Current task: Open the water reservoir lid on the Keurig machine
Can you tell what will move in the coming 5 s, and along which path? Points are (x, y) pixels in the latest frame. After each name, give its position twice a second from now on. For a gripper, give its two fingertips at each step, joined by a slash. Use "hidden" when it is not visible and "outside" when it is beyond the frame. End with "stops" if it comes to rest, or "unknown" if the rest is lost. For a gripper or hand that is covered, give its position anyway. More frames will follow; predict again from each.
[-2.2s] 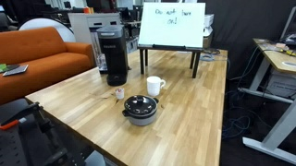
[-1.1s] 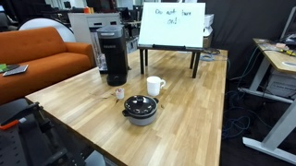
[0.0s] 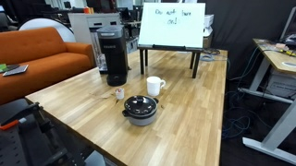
black robot gripper: outside outside outside outside outside outside outside (92, 9)/(96, 8) (92, 15)/(96, 14) (92, 21)/(96, 20) (91, 27)/(95, 26)

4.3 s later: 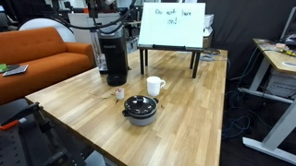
black robot gripper: (92, 19)/(96, 18) (91, 24)/(96, 23) (91, 29)/(95, 28) (94, 37)/(98, 36) (102, 43)/(106, 42) (105, 43)/(109, 42) (107, 43)/(111, 42) (107, 44)/(111, 43) (107, 46)/(111, 45) (108, 46)/(112, 45) (109, 45)/(114, 44)

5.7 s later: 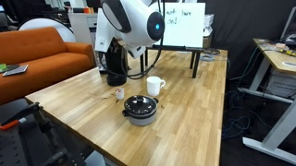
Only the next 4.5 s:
black robot gripper: (111, 43)/(116, 42) (111, 41)/(116, 40) (111, 39)/(115, 38) (111, 35)/(115, 34) (108, 30)/(113, 29) (102, 28)/(106, 27) (89, 26)/(94, 25) (73, 24)/(79, 23) (67, 23)/(73, 22) outside

